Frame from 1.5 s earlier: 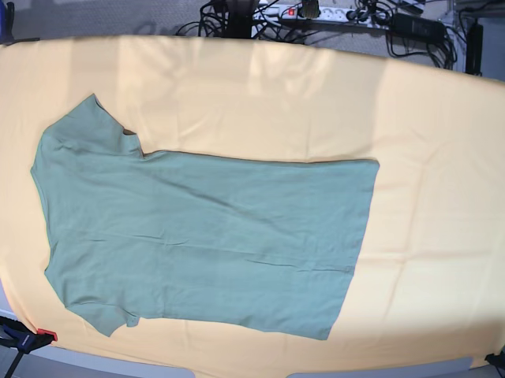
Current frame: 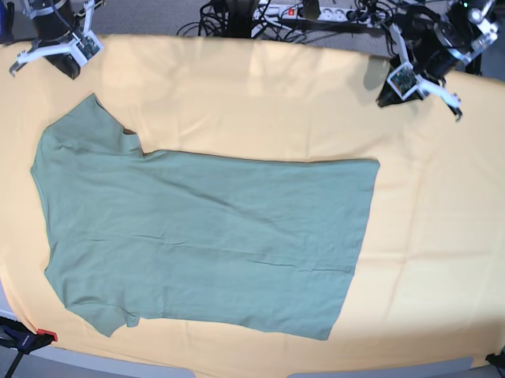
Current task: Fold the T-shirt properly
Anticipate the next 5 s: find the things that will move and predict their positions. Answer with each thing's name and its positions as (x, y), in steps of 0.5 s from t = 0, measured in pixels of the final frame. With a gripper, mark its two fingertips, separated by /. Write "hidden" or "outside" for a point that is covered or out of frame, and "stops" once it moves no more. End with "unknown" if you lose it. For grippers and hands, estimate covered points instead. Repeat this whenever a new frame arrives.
green T-shirt: (197, 232) (197, 232) (197, 232) (197, 232) (197, 232) (197, 232) (197, 233) (197, 233) (201, 203) (205, 174) (206, 160)
robot's left gripper: (384, 103)/(384, 102) (380, 152)/(380, 151) (375, 187)/(371, 159) (354, 191)/(352, 165) (349, 183)/(348, 171) (347, 183)/(347, 159) (347, 179)/(347, 161) (351, 180)/(351, 179) (360, 150)/(360, 148) (373, 93)/(373, 91) (366, 78)/(367, 76)
robot's right gripper: (74, 75)/(72, 76) (90, 115)/(89, 116) (104, 103)/(83, 120) (105, 92)/(85, 108) (107, 90)/(87, 107) (103, 100)/(82, 117) (102, 104)/(87, 116) (92, 114)/(90, 115) (88, 88)/(86, 89) (90, 37)/(88, 39) (81, 50)/(79, 51)

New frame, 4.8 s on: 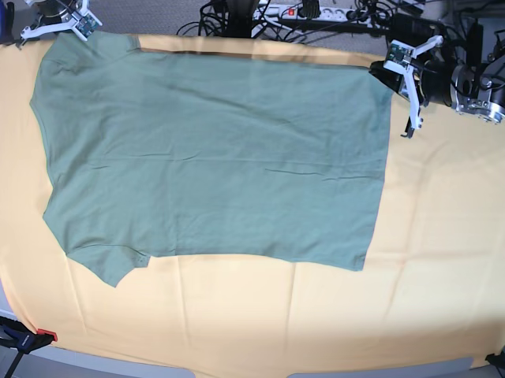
green T-shirt: (207, 156) (205, 166) (204, 175) (204, 182) stops
robot's left gripper: (372, 74)/(372, 72) (339, 110)/(340, 108) (343, 164)/(343, 162) (354, 176)/(354, 175) (363, 181)/(363, 179) (357, 189)/(355, 161) (368, 161)/(372, 130) (370, 143)/(376, 113) (365, 141)/(371, 111) (368, 151)/(370, 122) (357, 147)/(358, 127)
robot's right gripper: (79, 28)/(77, 29) (88, 96)/(86, 98) (80, 131)/(79, 133) (73, 145)/(71, 146) (72, 149)/(70, 150) (83, 144)/(59, 158) (102, 101)/(82, 124) (75, 94)/(57, 115) (67, 101)/(64, 104) (72, 94)/(59, 108) (72, 94)/(59, 108)

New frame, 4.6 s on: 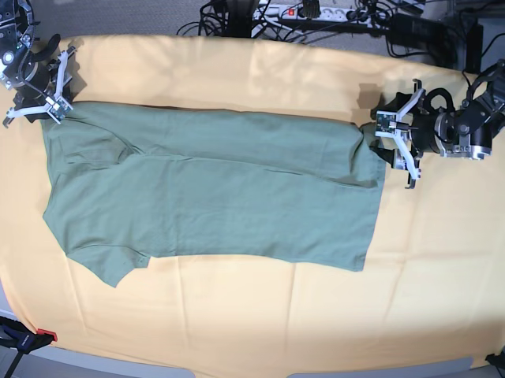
green T-shirt: (204, 186) (204, 186) (204, 185) (205, 179) (210, 153) (210, 135) (212, 130) stops
robot's left gripper: (372, 152)/(374, 123) (358, 147)/(359, 129) (366, 146)/(367, 143) (370, 143)/(371, 141) (381, 112)/(381, 110) (378, 83)/(379, 80) (383, 102)/(389, 74) (401, 210)/(390, 183) (399, 213)/(386, 203) (358, 204)/(346, 198) (356, 208)/(355, 207)
robot's right gripper: (72, 94)/(59, 108) (72, 94)/(59, 108) (61, 117)/(59, 119) (62, 99)/(61, 101) (60, 70)/(59, 72) (60, 49)/(58, 51) (64, 43)/(51, 68) (32, 109)/(11, 131) (28, 111)/(7, 133) (31, 115)/(10, 137) (33, 166)/(7, 179)

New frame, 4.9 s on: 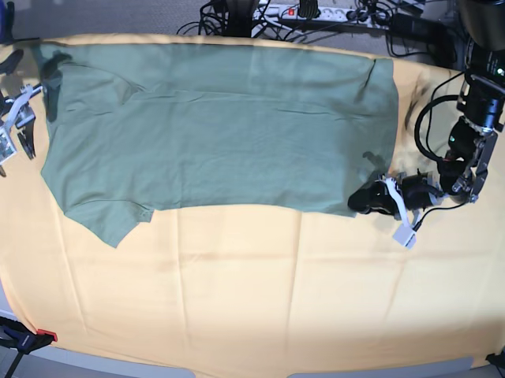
green T-shirt: (212, 131) (214, 134) (213, 134) (214, 136) (212, 157) (209, 164) (206, 153) (203, 144) (206, 148) (209, 152) (211, 155)
robot's left gripper: (356, 205)/(355, 204) (354, 216)/(352, 215) (343, 217)/(342, 216) (343, 217)/(342, 217) (345, 259)/(344, 258) (337, 248)/(336, 247) (336, 214)/(336, 213) (364, 196)/(363, 195) (364, 185)/(363, 184) (383, 244)/(382, 243) (365, 224)/(364, 223)
robot's right gripper: (34, 158)/(8, 174) (44, 195)/(24, 198) (78, 222)/(62, 220) (78, 219)/(77, 219) (65, 248)/(63, 248) (64, 244)/(63, 243) (66, 208)/(64, 209) (64, 189)/(62, 190) (63, 190)/(61, 190) (60, 214)/(58, 215) (55, 221)/(53, 221)

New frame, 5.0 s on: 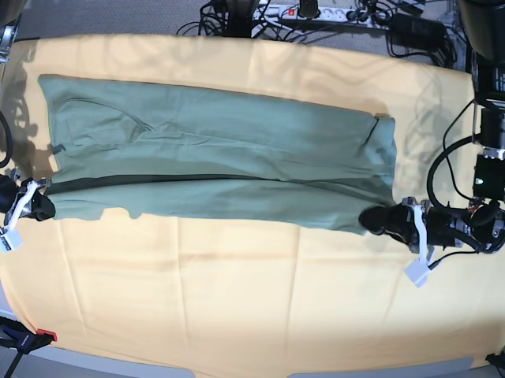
green T-shirt: (211, 155) (210, 153) (207, 148) (203, 143) (201, 139) stops
robot's left gripper: (366, 225)/(366, 224) (366, 220)/(366, 219) (375, 214)/(374, 213) (367, 196)/(366, 194) (364, 176)/(363, 174) (375, 187)/(364, 169) (377, 189)/(365, 170) stops
robot's right gripper: (55, 221)/(53, 221) (51, 208)/(49, 208) (53, 204)/(51, 205) (54, 203)/(52, 204) (55, 192)/(53, 193) (75, 212)/(57, 219) (102, 199)/(83, 206) (106, 210)/(94, 213) (95, 219)/(94, 220) (94, 183)/(93, 184) (81, 158)/(79, 159)

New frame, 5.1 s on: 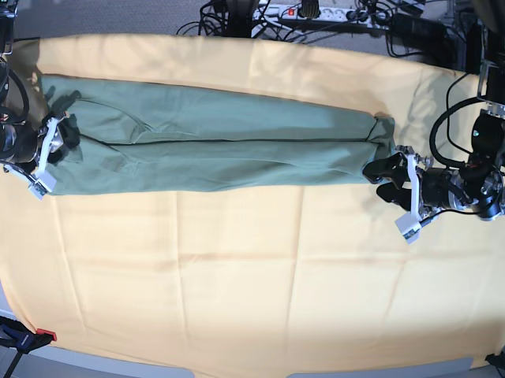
green T-shirt: (202, 139) (202, 139) (202, 139) (202, 139) (202, 139) (202, 140) (202, 142) (204, 143) (205, 144) (212, 143) (211, 143)
robot's left gripper: (379, 192)/(366, 174) (436, 246)/(419, 235) (456, 197)/(440, 194) (426, 158)/(410, 158) (383, 148)/(369, 147) (368, 149)/(366, 149) (353, 168)/(351, 167) (300, 159)/(298, 158) (365, 169)/(364, 168) (391, 174)/(389, 173) (375, 172)/(373, 171)
robot's right gripper: (83, 149)/(68, 160) (67, 178)/(56, 187) (89, 168)/(88, 168) (96, 153)/(95, 153) stops

